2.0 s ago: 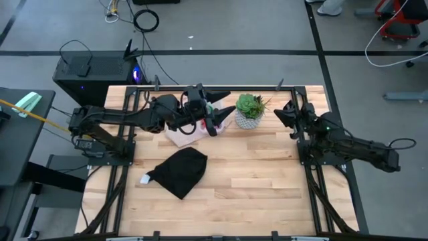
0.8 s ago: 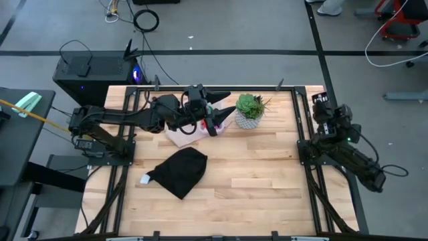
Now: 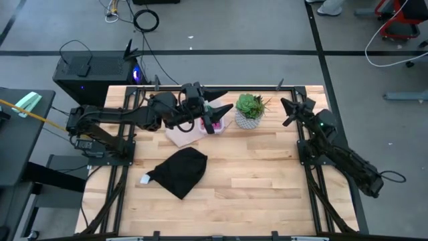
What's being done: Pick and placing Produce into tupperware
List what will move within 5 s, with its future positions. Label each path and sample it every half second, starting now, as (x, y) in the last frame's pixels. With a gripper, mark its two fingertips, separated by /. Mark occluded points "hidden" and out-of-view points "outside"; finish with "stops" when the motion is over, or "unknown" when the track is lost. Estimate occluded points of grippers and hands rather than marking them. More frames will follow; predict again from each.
robot's left gripper: (228, 91)/(233, 104) (227, 87)/(233, 100) (226, 87)/(233, 99) (226, 85)/(232, 98) (227, 87)/(233, 100) (198, 65)/(201, 80) (121, 67)/(122, 68) (35, 73)/(35, 73) (76, 94)/(76, 94) (62, 98)/(62, 98) (69, 104)/(69, 104)
robot's right gripper: (282, 99)/(282, 99) (273, 110)/(273, 110) (269, 139)/(269, 139) (265, 146)/(265, 146) stops

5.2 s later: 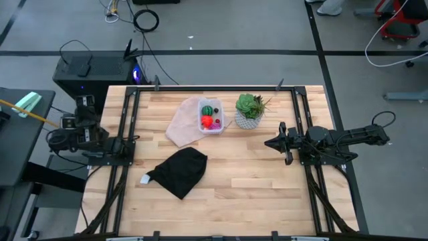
robot's left gripper: (79, 105)/(79, 105) (106, 113)/(106, 113) (141, 123)/(141, 123) (161, 142)/(161, 142) (167, 147)/(167, 147) (168, 143)/(168, 143) stops

